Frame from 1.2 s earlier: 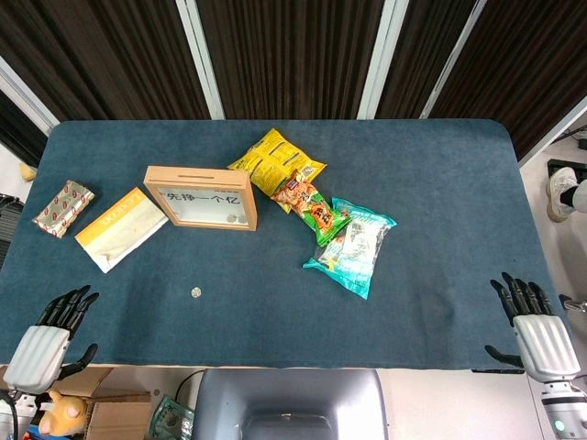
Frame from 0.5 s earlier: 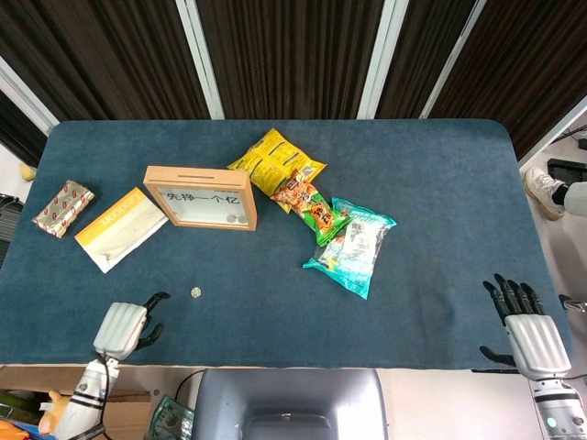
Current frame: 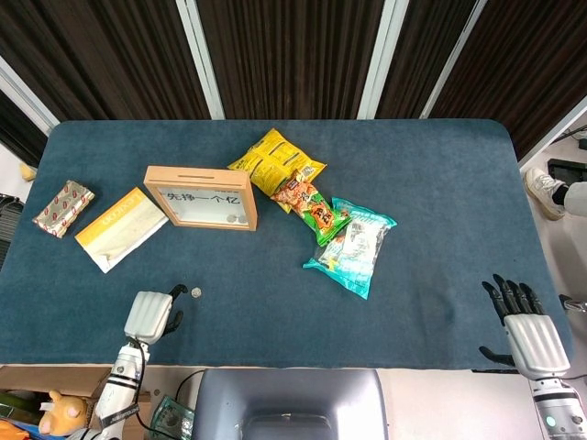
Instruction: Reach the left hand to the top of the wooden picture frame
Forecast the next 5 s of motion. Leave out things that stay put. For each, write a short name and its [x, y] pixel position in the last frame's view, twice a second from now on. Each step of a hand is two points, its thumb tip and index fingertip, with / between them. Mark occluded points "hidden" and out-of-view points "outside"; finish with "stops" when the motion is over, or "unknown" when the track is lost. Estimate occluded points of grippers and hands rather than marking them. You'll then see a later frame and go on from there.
small silver coin: [196, 292] [196, 292] [196, 292] [196, 292] [196, 292] [195, 294] [193, 293] [188, 280] [184, 234] [190, 186] [196, 163]
left robot hand: [182, 312]/[187, 291] [186, 305]/[192, 288] [188, 301]/[193, 288] [192, 299]/[196, 288] [195, 297]/[198, 288] [195, 296]/[196, 290] [194, 295]/[195, 290] [190, 282]/[192, 278] [186, 237]/[188, 232] [191, 189]/[194, 184] [197, 167]/[199, 161]
right robot hand: [480, 347]/[482, 281] [481, 347]/[483, 281] [482, 347]/[484, 281] [482, 347]/[485, 281] [482, 347]/[486, 281] [482, 347]/[486, 280] [482, 347]/[485, 281] [482, 347]/[484, 281] [484, 346]/[488, 280] [491, 342]/[498, 276] [496, 339]/[506, 272]

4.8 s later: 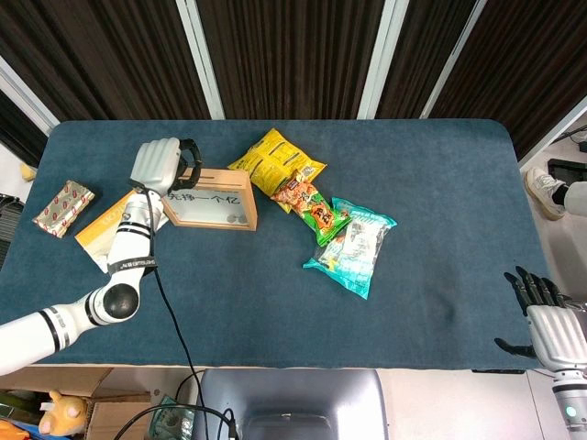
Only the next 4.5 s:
small silver coin: [197, 162] [195, 165] [195, 172] [198, 174] [198, 172] [200, 173] hidden [222, 218] stops
left robot hand: [198, 166]/[200, 160] [196, 168]/[198, 162] [195, 175]/[196, 170] [198, 176]/[200, 171] [198, 174]/[199, 169] [200, 175]/[201, 170] [199, 177]/[203, 170] [195, 179]/[200, 163] [149, 238]/[152, 199] [87, 322]/[84, 269]

